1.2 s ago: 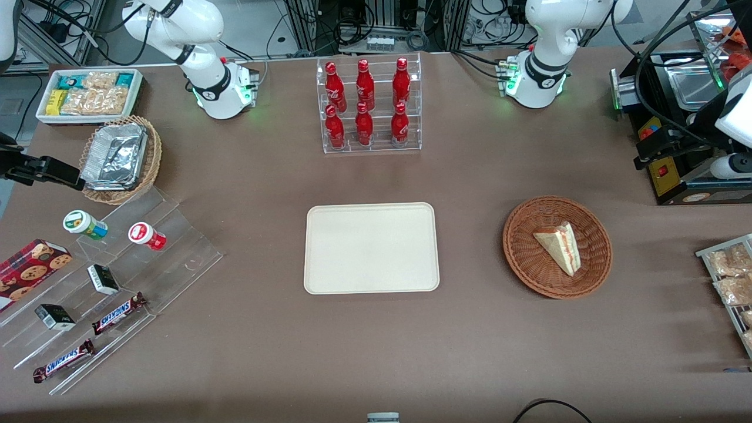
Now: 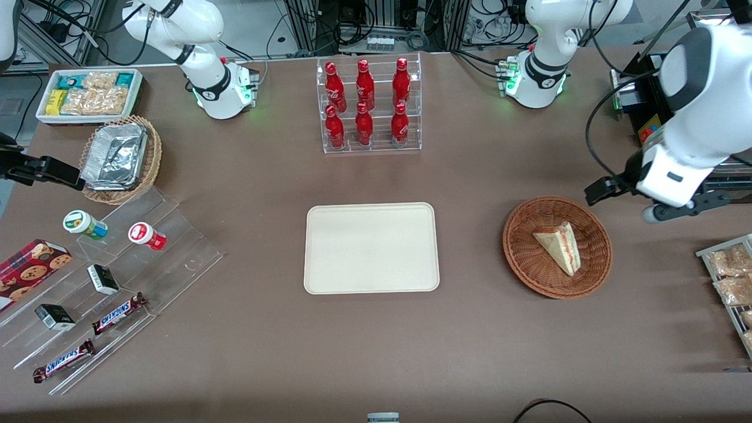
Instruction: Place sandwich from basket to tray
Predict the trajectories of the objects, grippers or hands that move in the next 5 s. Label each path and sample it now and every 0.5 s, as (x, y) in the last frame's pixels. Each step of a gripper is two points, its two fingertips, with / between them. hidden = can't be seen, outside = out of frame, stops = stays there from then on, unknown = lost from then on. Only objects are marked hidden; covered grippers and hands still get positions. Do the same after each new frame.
triangular sandwich: (560, 247) (560, 247) (560, 247) (560, 247) (560, 247) (561, 247) (562, 245) (539, 237) (478, 239) (428, 241) (407, 246)
gripper: (591, 201)/(631, 191) (576, 216)/(612, 205) (564, 230)/(595, 217) (556, 245)/(583, 228) (550, 244)/(575, 228) (556, 238)/(564, 231) (561, 234)/(566, 231) (538, 221)/(543, 219) (480, 213)/(486, 213) (421, 224)/(426, 224) (400, 231)/(405, 231)

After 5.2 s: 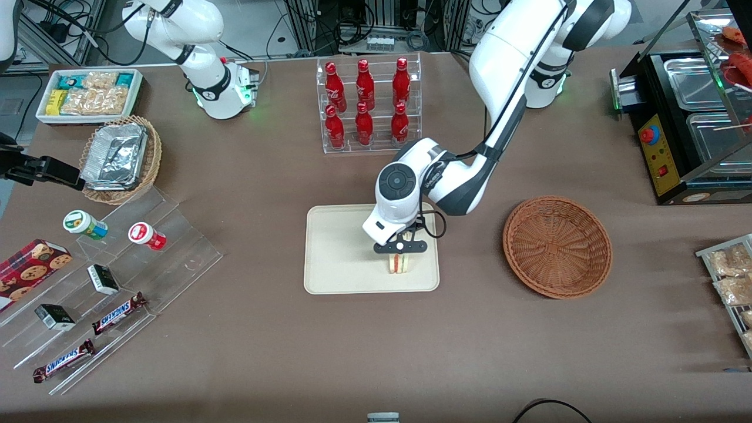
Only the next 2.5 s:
gripper: (398, 233)/(403, 233) (387, 233)/(408, 232) (379, 236)/(411, 234) (413, 245)/(448, 239) (485, 247)/(523, 240) (542, 215)/(584, 208)

